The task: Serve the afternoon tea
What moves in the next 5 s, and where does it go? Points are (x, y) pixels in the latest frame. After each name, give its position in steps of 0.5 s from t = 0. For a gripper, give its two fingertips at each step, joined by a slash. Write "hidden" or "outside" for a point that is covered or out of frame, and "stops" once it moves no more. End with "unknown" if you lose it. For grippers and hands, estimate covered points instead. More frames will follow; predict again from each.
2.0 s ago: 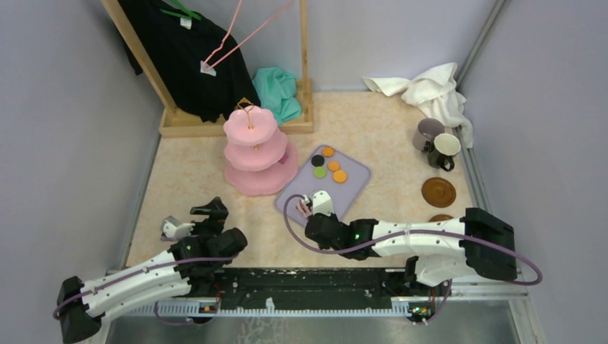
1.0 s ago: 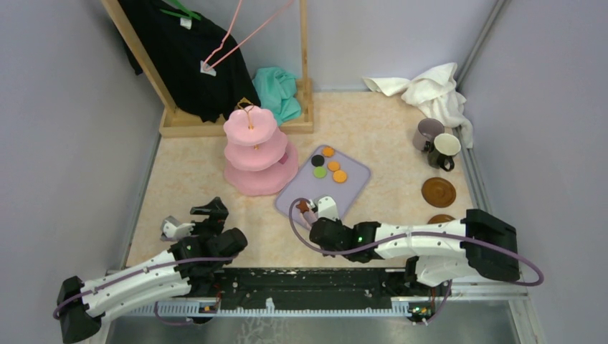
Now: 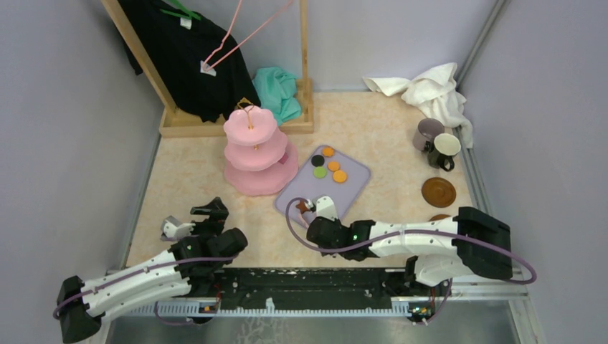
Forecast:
star-shaped cookie: (302, 206) (302, 206) (301, 205) (299, 203) (291, 194) (281, 183) hidden hidden hidden hidden hidden
robot's right gripper: (321, 242)/(329, 237) (318, 237)/(327, 233) (317, 234)/(322, 231) (317, 233)/(321, 230) (311, 226)/(315, 223) (293, 208)/(298, 205) (286, 202)/(290, 199) (283, 203)/(290, 198) (282, 202)/(288, 198) (280, 203)/(286, 198) (276, 202)/(282, 197)

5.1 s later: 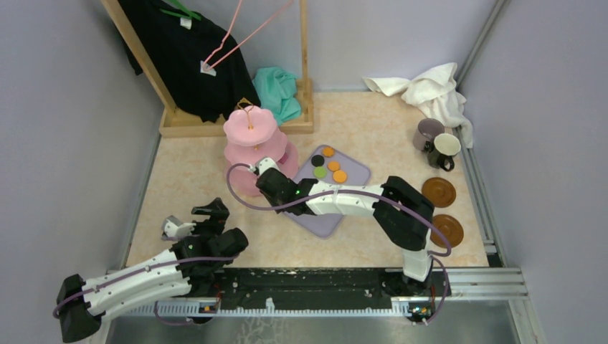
round orange cookie: (339, 176) (339, 176) (339, 176) (339, 176) (339, 176) (339, 176) (339, 176) (339, 176) (338, 172) (333, 167) (316, 153)
robot's left gripper: (206, 219)/(216, 199) (206, 219)/(216, 199) (206, 219)/(216, 199) (214, 210)/(228, 192) (235, 187)/(259, 183) (243, 182)/(266, 179) (239, 184)/(260, 178) (236, 184)/(256, 177) (232, 185)/(252, 177) (222, 178)/(242, 166) (211, 169)/(230, 154)
robot's right gripper: (276, 202)/(282, 197) (274, 202)/(280, 198) (291, 198)/(296, 194) (323, 199)/(329, 196) (343, 206)/(350, 204) (347, 210)/(357, 208) (347, 208)/(356, 206) (345, 199)/(354, 198) (345, 197)/(352, 196) (346, 193)/(353, 192) (327, 182)/(334, 179)

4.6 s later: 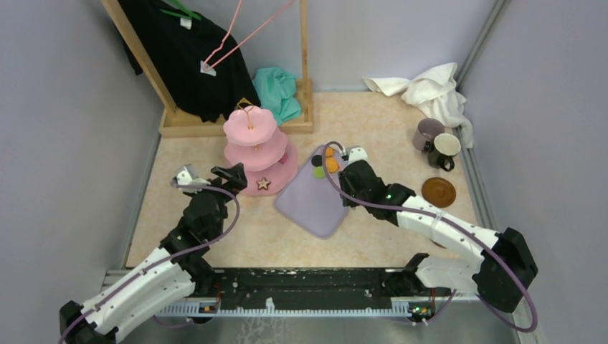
round orange cookie: (332, 165) (310, 148) (281, 135) hidden hidden hidden hidden hidden hidden hidden hidden
robot's left gripper: (220, 176)/(239, 163) (208, 165)/(227, 150) (201, 162)/(218, 145) (196, 165)/(209, 146) stops
robot's right gripper: (343, 193)/(349, 191) (321, 178)/(328, 175) (294, 161)/(301, 158) (281, 157)/(287, 154) (279, 151)/(285, 148) stops

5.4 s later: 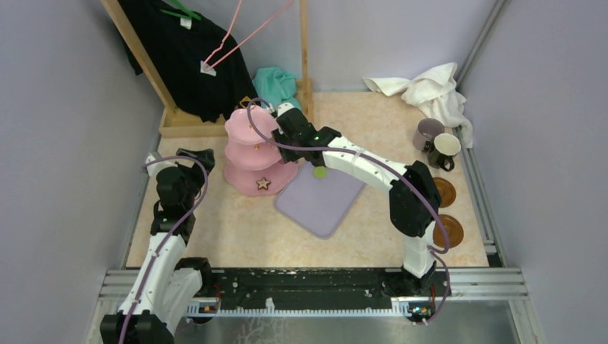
robot's right gripper: (283, 155)/(291, 151) (285, 157)/(293, 153) (287, 158)/(295, 154) (295, 164)/(301, 161) (309, 171)/(315, 168) (331, 197)/(337, 195) (332, 204)/(340, 202) (332, 201)/(340, 199) (329, 193)/(337, 191) stops

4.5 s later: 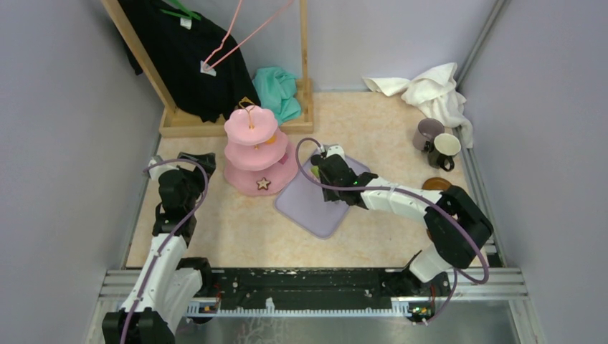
round green cookie: (316, 171) (316, 169) (300, 164) (274, 161) (250, 159) (237, 154) (238, 148) stops
robot's right gripper: (326, 191)/(334, 189) (327, 190)/(334, 188) (320, 192)/(326, 190) (291, 186)/(298, 183) (264, 180)/(271, 176) (252, 174)/(258, 171) (252, 166)/(259, 163) stops

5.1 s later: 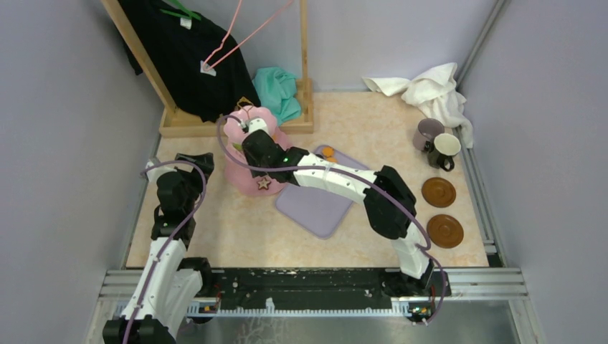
robot's right gripper: (253, 166)/(261, 162) (255, 168)/(263, 164) (257, 169)/(264, 166) (272, 174)/(278, 170) (316, 188)/(322, 185) (329, 191)/(336, 189) (327, 194)/(335, 193) (323, 188)/(331, 187) stops

